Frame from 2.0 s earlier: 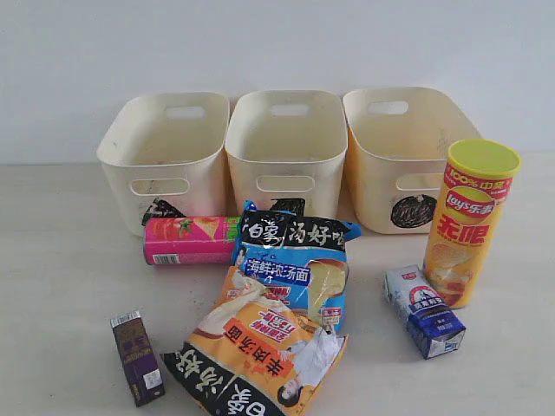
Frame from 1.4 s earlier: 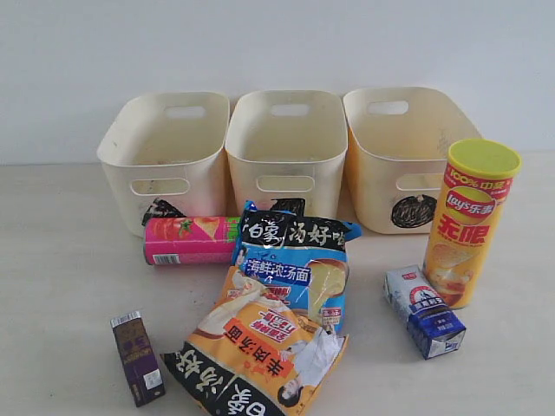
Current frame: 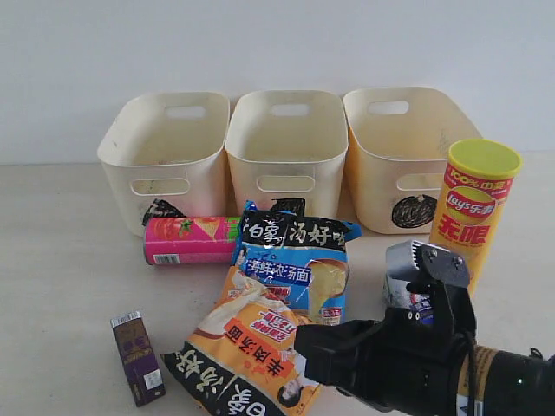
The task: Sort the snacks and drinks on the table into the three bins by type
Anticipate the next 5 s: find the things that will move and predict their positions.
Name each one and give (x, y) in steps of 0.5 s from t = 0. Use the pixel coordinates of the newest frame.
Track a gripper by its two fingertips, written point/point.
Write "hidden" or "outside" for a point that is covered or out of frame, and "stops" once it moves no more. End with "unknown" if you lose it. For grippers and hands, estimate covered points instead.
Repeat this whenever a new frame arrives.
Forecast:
orange noodle packet: (256, 351) (256, 351) (256, 351) (250, 352) (222, 356) (208, 345) (265, 286) (314, 164) (409, 24) (416, 62) (418, 113)
purple drink carton: (138, 359) (138, 359) (138, 359) (137, 359) (130, 361) (110, 365) stops
robot's right gripper: (304, 338)/(305, 338) (296, 347)/(358, 372) (301, 344)/(363, 376) (262, 335)/(318, 368) (273, 367)/(279, 370) (252, 323)/(253, 324) (268, 231)/(268, 232) (330, 91)/(330, 91) outside (428, 5)/(428, 5) (419, 57)/(420, 61)

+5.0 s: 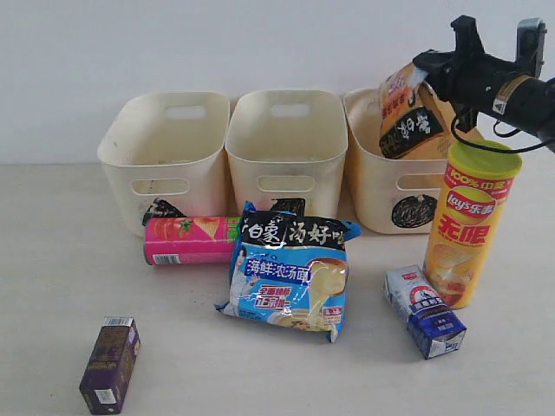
orange noodle packet: (418, 113) (407, 142) (388, 154) stops
robot's right gripper: (419, 57)/(420, 61) (411, 28)/(427, 67) (447, 12)/(447, 12) (440, 15)/(440, 15) outside (540, 104)/(540, 104) (419, 164)/(419, 164) (357, 251)/(357, 251) (302, 291)/(357, 288) (294, 272)/(348, 272) (276, 289)/(325, 288)

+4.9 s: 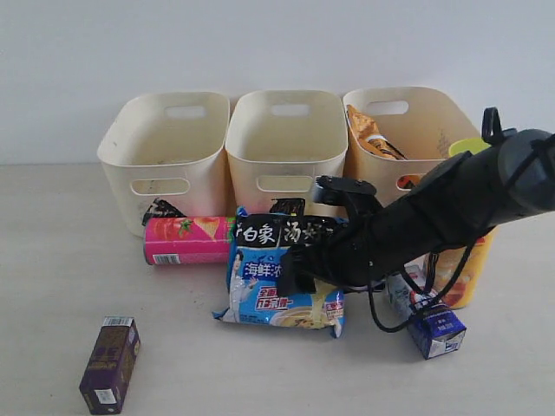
blue noodle packet: (286, 271) (278, 256) (270, 240) (274, 180) (319, 73) (369, 47) (400, 57) (411, 63) (418, 95) (421, 119) (421, 119)
pink chips can: (220, 240) (220, 242) (219, 244) (217, 255) (214, 274) (212, 283) (213, 277) (216, 261) (218, 253) (217, 253) (215, 263)
robot's right gripper: (279, 289)/(328, 288) (284, 290)/(302, 291) (275, 270)/(294, 270) (279, 203)/(299, 203) (336, 69)/(355, 74) (372, 57)/(390, 61) (405, 73)/(423, 74) (414, 79)/(433, 79) (401, 75)/(449, 73) (419, 65)/(444, 62) (493, 34)/(493, 34)

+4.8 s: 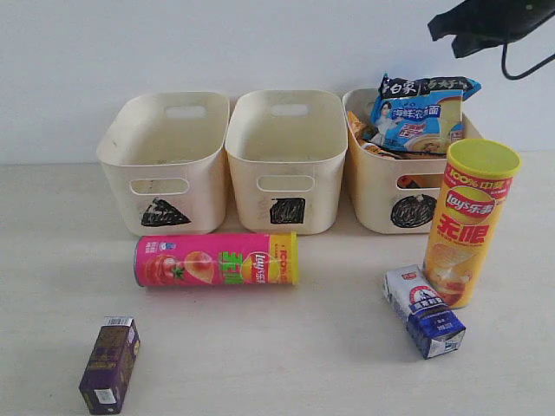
blue and white milk carton: (424, 312) (424, 312) (424, 312) (424, 312) (424, 312) (424, 312) (421, 310) (417, 307) (417, 308) (415, 307) (408, 305)
robot's right gripper: (457, 50)/(457, 50) (517, 41)/(517, 41) (412, 160)/(412, 160) (423, 266)/(423, 266) (416, 333)/(469, 288) (405, 346)/(459, 314) (409, 360)/(458, 325) (409, 356)/(459, 321) (396, 344)/(446, 312) (400, 358)/(443, 328) (403, 340)/(427, 322)

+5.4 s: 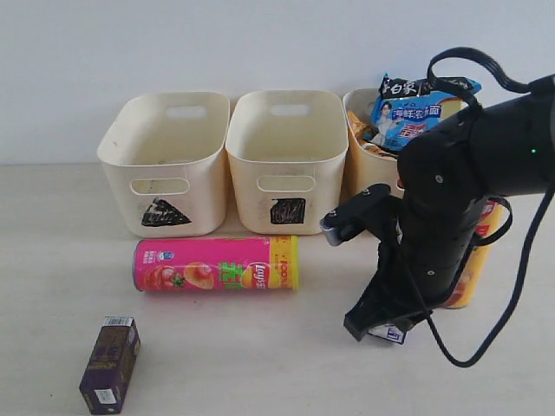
blue and white milk carton: (395, 300) (395, 300) (395, 300) (395, 300) (395, 298) (396, 292) (385, 245) (352, 135) (313, 106) (310, 106) (296, 141)
robot's right gripper: (399, 323)/(401, 321) (362, 309)/(434, 301) (355, 297)/(425, 297) (349, 307)/(414, 308) (353, 307)/(407, 306) (370, 307)/(406, 302) (364, 275)/(401, 267) (331, 154)/(366, 140) (291, 111)/(319, 98) (290, 120)/(315, 108) (279, 125)/(318, 107)

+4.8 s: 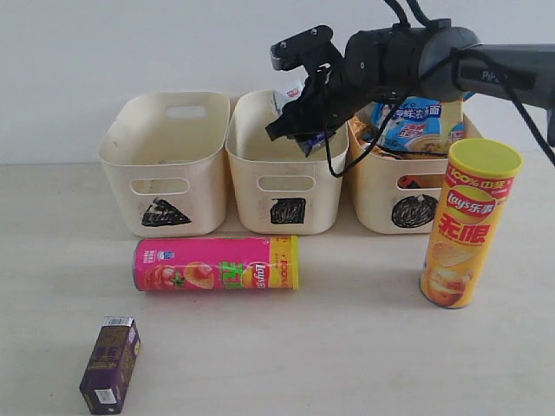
blue and white milk carton: (304, 118) (284, 176) (284, 176) (284, 176) (284, 176) hidden hidden (284, 176) stops
purple drink carton: (110, 365) (110, 365) (110, 365) (110, 365) (110, 365) (110, 365) (110, 365) (111, 365) (127, 353) (147, 260) (214, 139)
robot's right gripper: (287, 130)/(314, 117) (299, 108)/(315, 100) (313, 118)/(313, 118) (260, 154)/(260, 153) (146, 231)/(146, 231) (67, 333)/(127, 297) (70, 349)/(136, 315) (77, 367)/(138, 336) (113, 373)/(138, 359) (130, 281)/(153, 261) (189, 139)/(208, 124)

